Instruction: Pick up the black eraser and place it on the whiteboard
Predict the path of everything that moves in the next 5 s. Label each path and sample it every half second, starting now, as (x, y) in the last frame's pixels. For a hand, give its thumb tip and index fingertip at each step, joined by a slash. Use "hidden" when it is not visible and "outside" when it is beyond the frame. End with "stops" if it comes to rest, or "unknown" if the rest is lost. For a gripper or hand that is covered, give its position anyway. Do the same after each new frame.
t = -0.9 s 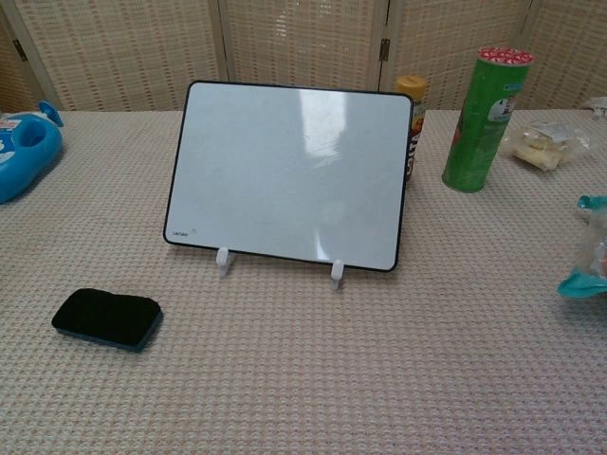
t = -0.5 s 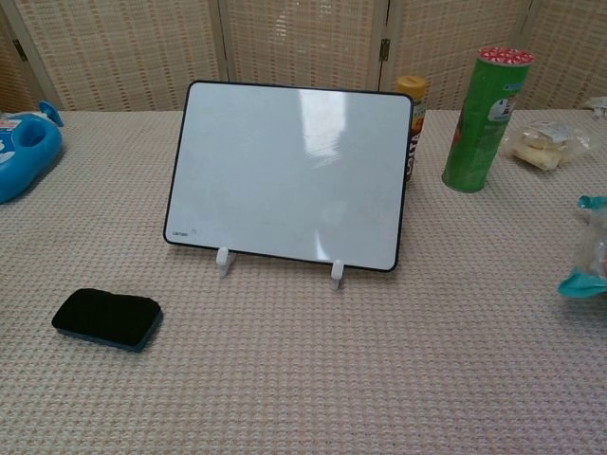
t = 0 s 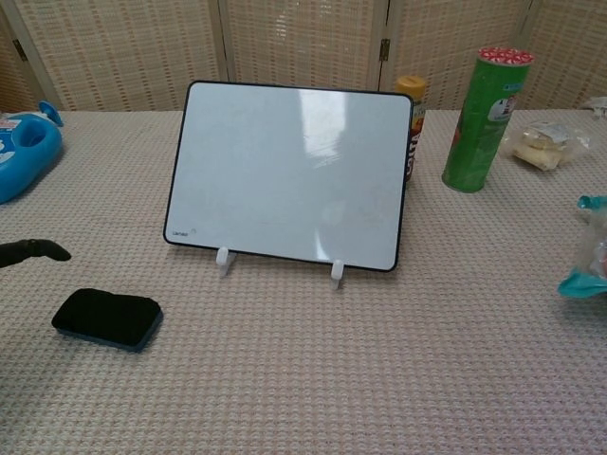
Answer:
black eraser: (108, 319) (108, 319) (105, 319) (119, 253) (208, 180) (242, 186) (250, 188) stops
robot hand: (0, 332)/(68, 257) (77, 344)/(134, 286) (97, 336)/(134, 297) (118, 271)/(144, 231) (205, 203)/(227, 161) (236, 208)/(262, 171) (243, 210)/(272, 171) (238, 223)/(282, 153) (238, 235)/(286, 148) (149, 249)/(198, 142) (15, 258)/(65, 136)

